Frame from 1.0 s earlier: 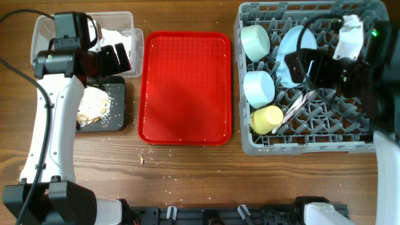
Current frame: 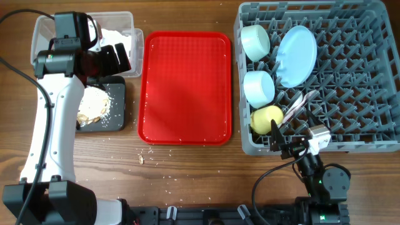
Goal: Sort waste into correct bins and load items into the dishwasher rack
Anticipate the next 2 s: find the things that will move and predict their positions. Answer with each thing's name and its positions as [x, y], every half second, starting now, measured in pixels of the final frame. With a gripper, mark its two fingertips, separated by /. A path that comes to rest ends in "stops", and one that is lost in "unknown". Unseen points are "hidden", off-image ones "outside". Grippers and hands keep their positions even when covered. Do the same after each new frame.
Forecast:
robot's left gripper: [95, 68]/[127, 59] [95, 68]/[128, 63] [107, 115]/[139, 117] [109, 118]/[140, 120] [109, 118]/[140, 120]

